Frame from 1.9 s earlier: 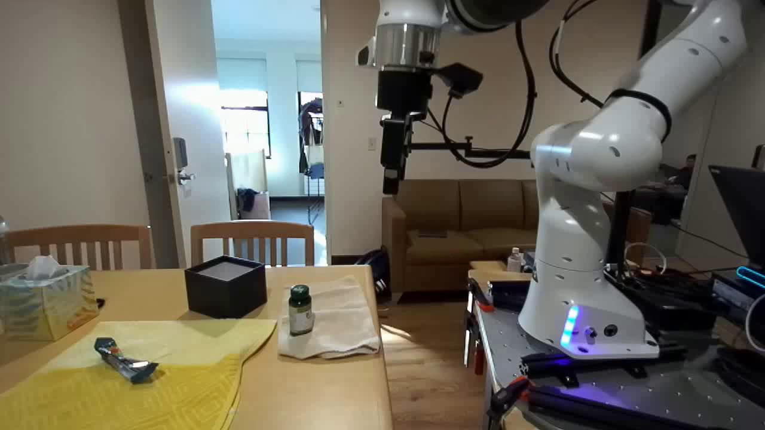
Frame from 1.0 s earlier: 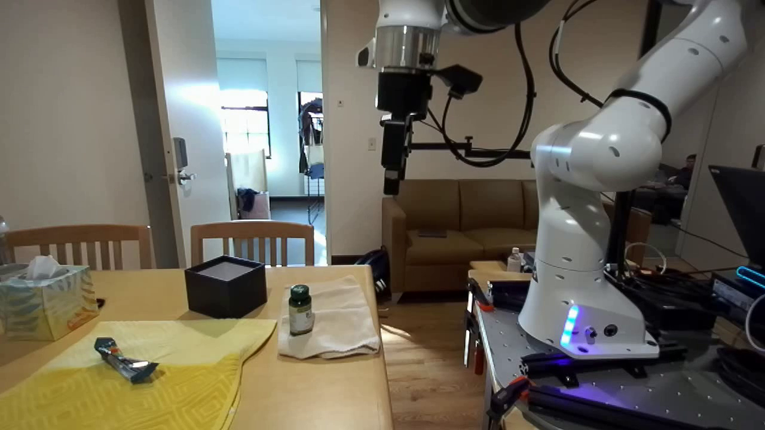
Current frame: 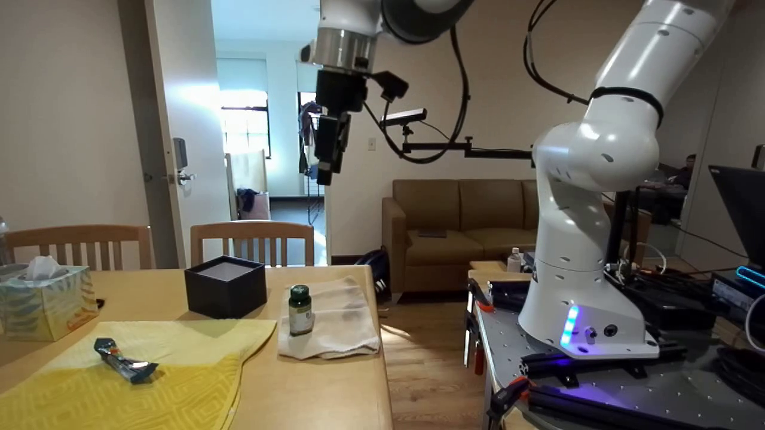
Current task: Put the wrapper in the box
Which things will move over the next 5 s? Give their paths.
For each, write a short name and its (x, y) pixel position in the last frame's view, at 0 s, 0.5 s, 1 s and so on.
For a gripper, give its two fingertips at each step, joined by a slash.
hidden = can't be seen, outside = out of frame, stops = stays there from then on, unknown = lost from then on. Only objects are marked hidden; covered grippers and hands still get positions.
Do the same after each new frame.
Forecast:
gripper: (335, 173)/(325, 184) (263, 197)/(254, 204) (215, 256)/(204, 269) (200, 262)/(185, 276) (166, 284)/(135, 305) (147, 301)/(105, 324) (144, 316)/(99, 340) (151, 324)/(108, 350) (157, 342)/(115, 370) (144, 358)/(113, 379) (139, 374)/(129, 381)

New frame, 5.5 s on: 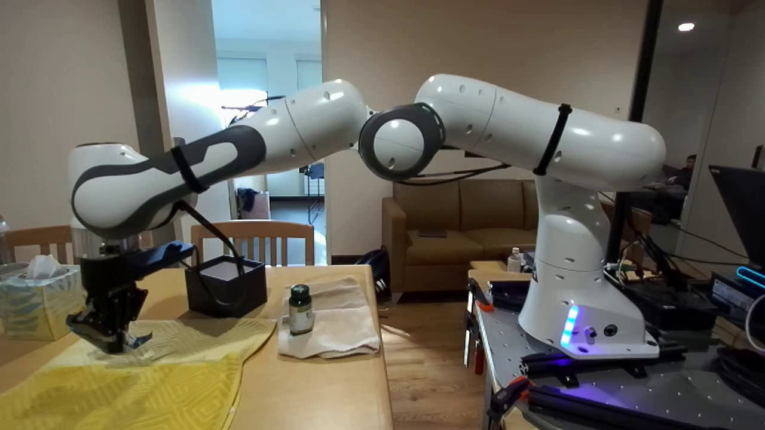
dark foil snack wrapper: (108, 336) (105, 289) (140, 248) (179, 252) (218, 256) (232, 249) (241, 240) (238, 249) (232, 260) (223, 269) (227, 274)
gripper: (119, 351)/(119, 351) (120, 302)/(120, 302) (155, 259)/(154, 259) (196, 260)/(196, 260) (229, 266)/(229, 266) (256, 257)/(256, 257) (255, 248)/(255, 248) (249, 261)/(249, 261) (242, 270)/(242, 270) (233, 279)/(232, 281) (236, 281)/(226, 290)

